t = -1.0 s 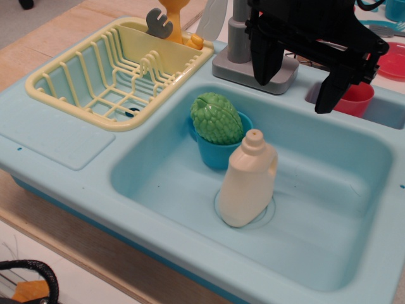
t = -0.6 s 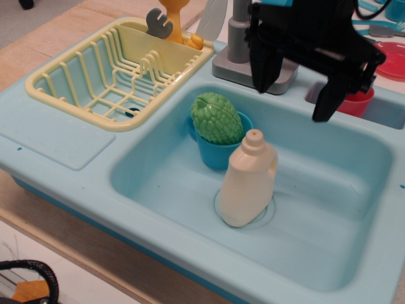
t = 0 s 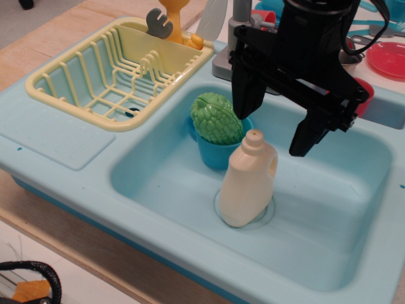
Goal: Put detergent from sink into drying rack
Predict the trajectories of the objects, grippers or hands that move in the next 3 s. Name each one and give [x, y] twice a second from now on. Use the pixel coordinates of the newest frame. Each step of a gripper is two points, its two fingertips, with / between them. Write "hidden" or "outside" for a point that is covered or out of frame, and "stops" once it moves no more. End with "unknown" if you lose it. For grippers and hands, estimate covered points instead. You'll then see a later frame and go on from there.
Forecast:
cream detergent bottle: [248, 182] [248, 182] [247, 182] [241, 176] [234, 127] [159, 61] [135, 87]
black robot gripper: [241, 118]/[297, 155] [234, 139]/[288, 170] [227, 159]/[278, 185] [222, 166]/[262, 185] [213, 117]/[261, 139] [133, 42]/[178, 65] [92, 23]/[140, 49]

